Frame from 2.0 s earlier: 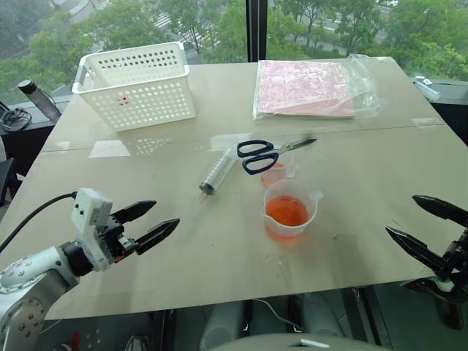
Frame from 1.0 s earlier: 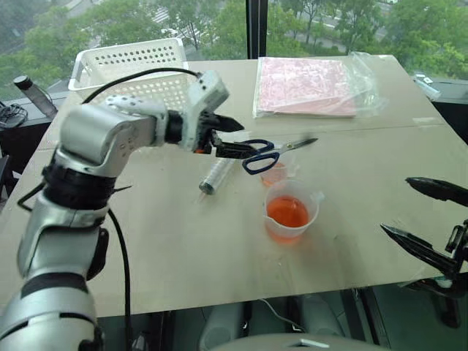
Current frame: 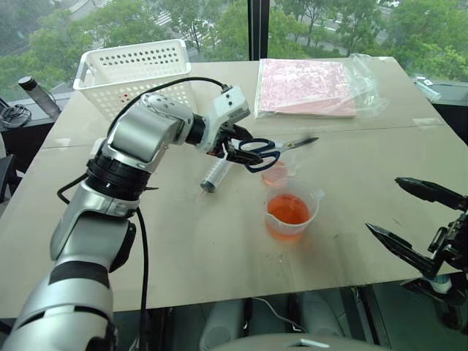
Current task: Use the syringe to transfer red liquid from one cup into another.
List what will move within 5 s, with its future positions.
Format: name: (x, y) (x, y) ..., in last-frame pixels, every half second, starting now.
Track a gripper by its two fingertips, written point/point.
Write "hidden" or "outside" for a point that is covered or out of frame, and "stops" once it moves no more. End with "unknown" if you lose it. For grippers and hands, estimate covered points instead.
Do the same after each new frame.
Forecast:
blue-handled scissors: (273, 151) (273, 151) (276, 153) (271, 155) (273, 155) (273, 155) (273, 154) (272, 144) (178, 146) (152, 180) (149, 181)
left gripper: (254, 138)/(264, 161) (256, 145)/(262, 160) (261, 149)/(263, 157) (240, 127)/(242, 132) (242, 140)/(247, 155) (255, 144)/(258, 160) (257, 149)/(259, 165) (256, 140)/(259, 153) (169, 154)/(175, 160) (148, 184)/(157, 191) (192, 150)/(216, 165)
right gripper: (395, 179)/(365, 223) (394, 181)/(364, 223) (393, 182)/(363, 225) (392, 179)/(362, 223) (386, 180)/(358, 223) (386, 186)/(357, 229) (388, 187)/(358, 230) (388, 185)/(358, 228) (370, 173)/(344, 224) (358, 184)/(337, 235) (382, 180)/(358, 231)

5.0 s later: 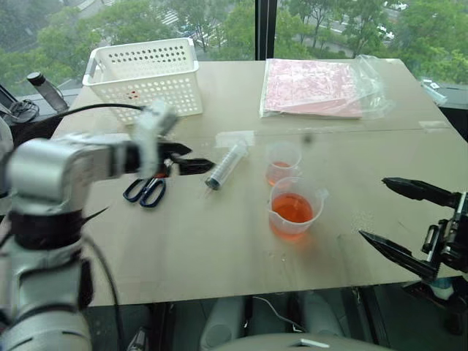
clear plastic syringe: (221, 169) (221, 169) (221, 169) (248, 157) (280, 145) (312, 140) (309, 180) (307, 185) stops
left gripper: (192, 150)/(216, 165) (214, 150)/(230, 158) (223, 156)/(239, 162) (252, 143)/(264, 154) (284, 126)/(298, 144) (315, 117)/(331, 143) (311, 167)/(323, 190) (310, 171)/(321, 195) (310, 172)/(321, 196) stops
right gripper: (382, 180)/(358, 231) (385, 164)/(359, 216) (382, 170)/(356, 221) (384, 173)/(356, 220) (386, 174)/(357, 216) (388, 176)/(358, 214) (380, 165)/(350, 203) (361, 163)/(337, 194) (343, 161)/(328, 181) (325, 159)/(318, 167) (323, 158)/(317, 167)

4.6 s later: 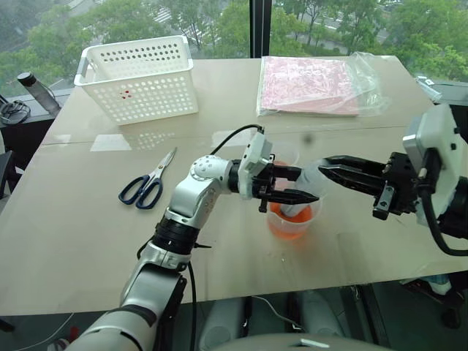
clear plastic syringe: (306, 187) (305, 188) (305, 188) (305, 186) (306, 184) (307, 168) (312, 99) (306, 78) (294, 101) (294, 129) (292, 132)
left gripper: (309, 173)/(320, 199) (308, 174)/(319, 199) (307, 174)/(318, 200) (306, 174)/(317, 200) (306, 175)/(317, 200) (307, 162)/(319, 184) (313, 94)/(328, 108) (305, 68)/(322, 81) (293, 93)/(308, 107) (293, 123)/(307, 137) (291, 125)/(304, 139)
right gripper: (324, 159)/(317, 167) (323, 158)/(317, 167) (323, 157)/(317, 167) (329, 150)/(320, 166) (341, 140)/(325, 167) (359, 139)/(336, 175) (404, 174)/(374, 214) (394, 164)/(365, 203) (379, 146)/(351, 185) (348, 96)/(320, 128) (326, 84)/(308, 101)

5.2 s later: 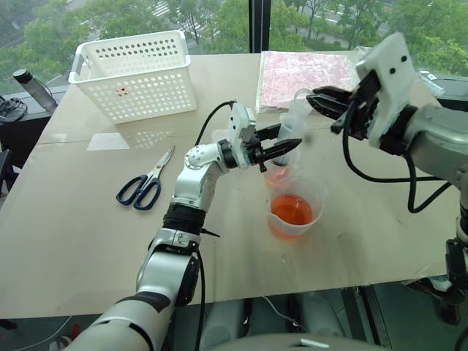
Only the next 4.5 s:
clear plastic syringe: (291, 133) (287, 135) (290, 138) (290, 143) (285, 116) (281, 89) (239, 119) (206, 165) (203, 179) (203, 180)
left gripper: (290, 126)/(303, 140) (287, 128)/(299, 141) (291, 128)/(304, 142) (292, 128)/(305, 142) (286, 98)/(300, 108) (280, 68)/(296, 74) (244, 99)/(254, 104) (216, 149)/(222, 154) (200, 154)/(214, 159) (188, 148)/(209, 155)
right gripper: (312, 91)/(306, 97) (303, 91)/(299, 98) (304, 98)/(301, 105) (303, 108)/(299, 114) (327, 118)/(315, 138) (350, 129)/(331, 162) (377, 154)/(357, 195) (388, 176)/(370, 219) (381, 175)/(365, 226) (374, 170)/(360, 226)

